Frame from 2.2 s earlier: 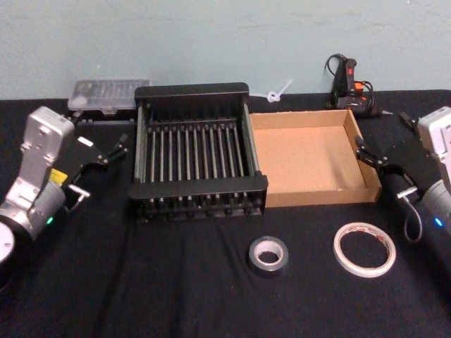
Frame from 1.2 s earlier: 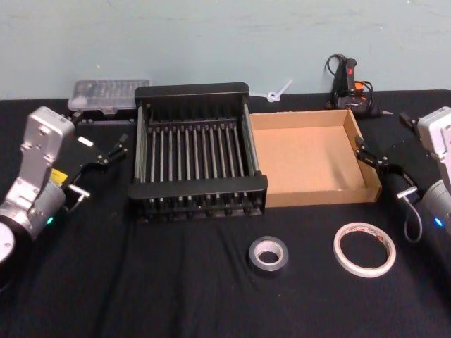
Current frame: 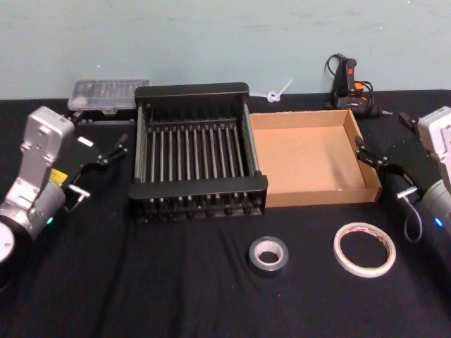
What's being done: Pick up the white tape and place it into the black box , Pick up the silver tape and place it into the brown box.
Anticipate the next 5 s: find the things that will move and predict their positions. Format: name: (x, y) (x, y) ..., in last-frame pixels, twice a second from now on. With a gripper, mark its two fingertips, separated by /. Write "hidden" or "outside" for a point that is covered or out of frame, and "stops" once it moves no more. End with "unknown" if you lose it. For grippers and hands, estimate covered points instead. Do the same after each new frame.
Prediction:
robot's right gripper: (358, 136)/(399, 116) (362, 135)/(404, 114) (379, 149)/(420, 129) (385, 189)/(424, 168) (367, 219)/(402, 199) (358, 232)/(392, 212) (353, 238)/(385, 218) (350, 242)/(382, 222) (351, 243)/(383, 223) (352, 243)/(384, 223) (356, 240)/(378, 226)

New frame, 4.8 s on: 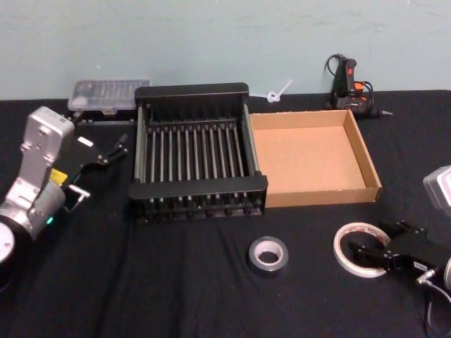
white tape roll: (364, 250) (361, 252) (355, 253) (352, 240) (340, 201) (314, 172) (283, 154) (252, 146) (226, 141) (224, 152) (222, 169)
robot's right gripper: (353, 242)/(382, 224) (361, 237)/(374, 229) (367, 235)/(371, 232) (366, 227)/(370, 224) (356, 182)/(360, 179) (334, 153)/(338, 150) (294, 131)/(298, 128) (259, 122)/(263, 119) (237, 122)/(240, 119) (237, 122)/(242, 118) (229, 127)/(247, 113)

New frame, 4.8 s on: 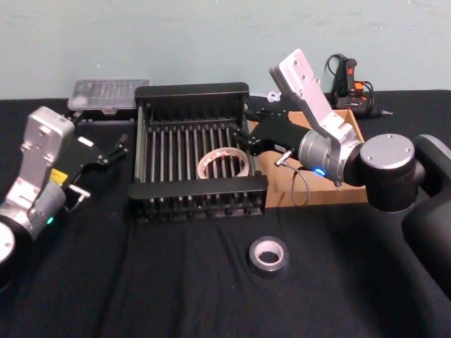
robot's right gripper: (231, 125)/(245, 115) (225, 131)/(252, 109) (238, 126)/(270, 103) (275, 147)/(307, 122) (275, 210)/(303, 182) (268, 247)/(293, 217) (265, 252)/(290, 223) (263, 251)/(288, 223) (263, 251)/(288, 223) (268, 245)/(283, 228) (275, 239)/(279, 234)

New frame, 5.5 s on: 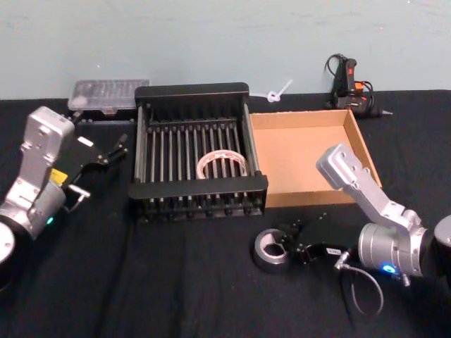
silver tape roll: (273, 251) (295, 198) (318, 151) (325, 144) (323, 160) (324, 163) stops
robot's right gripper: (275, 235)/(279, 230) (298, 175)/(303, 171) (326, 136)/(332, 133) (332, 130)/(338, 127) (331, 131)/(338, 127) (321, 134)/(345, 123) (315, 137)/(351, 121) (327, 116)/(367, 100) (337, 127)/(378, 108) (341, 132)/(383, 115) (341, 131)/(382, 114)

